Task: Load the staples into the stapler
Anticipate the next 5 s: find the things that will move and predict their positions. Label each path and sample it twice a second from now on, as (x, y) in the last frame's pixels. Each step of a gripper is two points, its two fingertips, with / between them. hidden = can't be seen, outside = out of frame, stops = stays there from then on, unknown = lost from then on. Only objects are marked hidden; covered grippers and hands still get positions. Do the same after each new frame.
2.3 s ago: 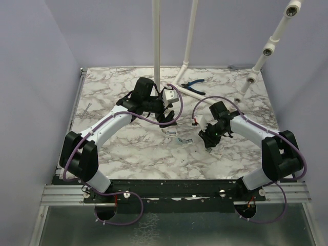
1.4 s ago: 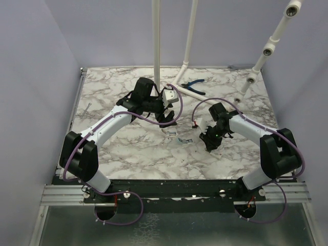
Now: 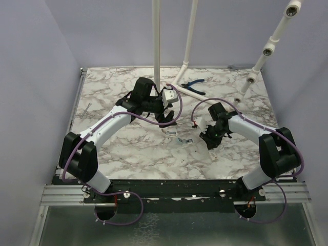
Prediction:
robot's left gripper: (173, 107)/(177, 123) (173, 107)/(177, 123) (172, 107)/(176, 123) (172, 107)/(176, 123) (172, 107)/(176, 123) (172, 107)/(176, 123) (172, 107)/(176, 123) (172, 107)/(176, 124) (169, 107)/(174, 122) (162, 103)/(169, 117) (152, 99)/(161, 111)
robot's right gripper: (209, 148)/(210, 145) (209, 147)/(210, 146) (209, 144)/(209, 143) (208, 147)/(209, 144) (209, 147)/(209, 145) (209, 145)/(209, 144) (208, 144)/(209, 143) (207, 143)/(207, 142) (198, 134)/(199, 133) (186, 140)/(186, 139) (186, 154)/(186, 153)

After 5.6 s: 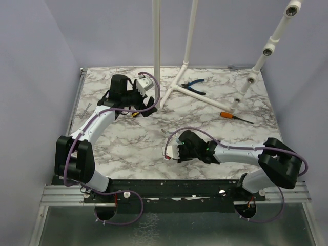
robot's right gripper: (177, 154)/(177, 153) (177, 157)/(177, 153) (175, 156)/(175, 147) (181, 158)/(181, 148) (181, 159)/(180, 151) (179, 156)/(178, 153) (178, 156)/(178, 154) (178, 156)/(178, 154) (178, 156)/(178, 154) (178, 156)/(178, 154) (178, 153)/(178, 152)

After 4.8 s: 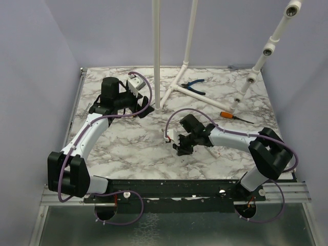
robot's left gripper: (143, 97)/(154, 108) (144, 99)/(154, 110) (149, 106)/(155, 119) (145, 105)/(152, 118) (134, 96)/(144, 106) (130, 92)/(140, 100) (127, 92)/(138, 99) stops
robot's right gripper: (178, 154)/(178, 153) (180, 150)/(180, 149) (184, 139)/(184, 138) (178, 129)/(178, 128) (175, 127)/(175, 126) (174, 129)/(173, 128) (173, 132)/(173, 131) stops

